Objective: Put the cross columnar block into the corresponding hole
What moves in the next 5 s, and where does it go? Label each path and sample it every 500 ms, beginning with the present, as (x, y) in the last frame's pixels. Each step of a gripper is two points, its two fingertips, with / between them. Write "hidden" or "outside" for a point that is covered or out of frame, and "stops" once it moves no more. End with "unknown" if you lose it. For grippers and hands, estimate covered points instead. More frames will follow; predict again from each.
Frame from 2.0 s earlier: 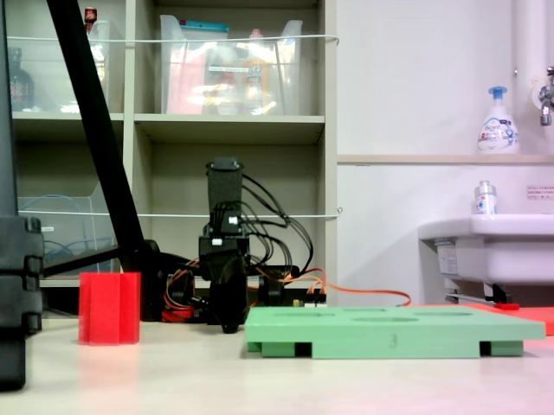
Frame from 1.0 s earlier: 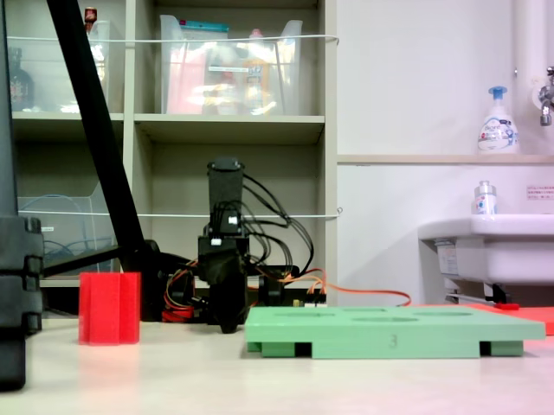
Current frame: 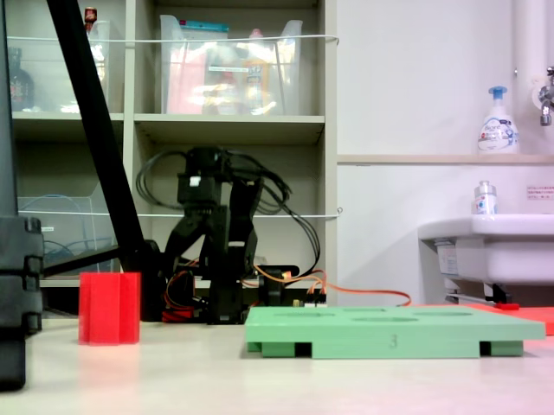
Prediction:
red cross-shaped block: (109, 309) (109, 309) (109, 309) (109, 309) (112, 306) (117, 302) (148, 295) (218, 285) (289, 275) (320, 260) (313, 253)
black robot gripper: (167, 275)/(213, 280) (117, 213)/(185, 240) (86, 235)/(171, 259) (56, 265)/(160, 287) (57, 276)/(157, 294) (79, 280)/(160, 290) (120, 279)/(189, 283) (188, 271)/(258, 275) (257, 263)/(326, 266) (287, 251)/(356, 251) (280, 243)/(348, 245)

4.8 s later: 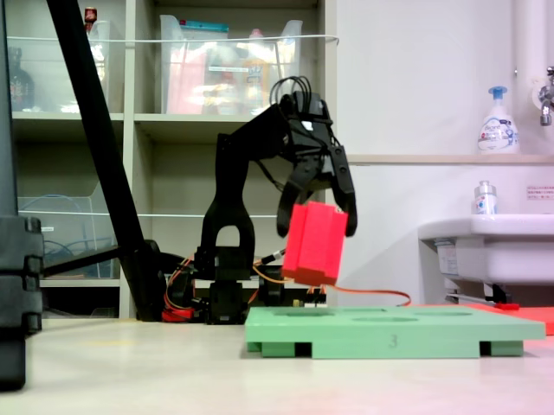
red cross-shaped block: (315, 244) (311, 268) (311, 281) (312, 291) (310, 296) (306, 306) stops
black robot gripper: (282, 235)/(350, 235) (278, 256)/(346, 260) (279, 267)/(347, 273) (280, 277)/(348, 284) (278, 280)/(347, 287) (259, 258)/(346, 285) (248, 195)/(290, 215) (233, 187)/(239, 195) (216, 271)/(221, 275) (216, 330)/(221, 331) (216, 330)/(221, 331)

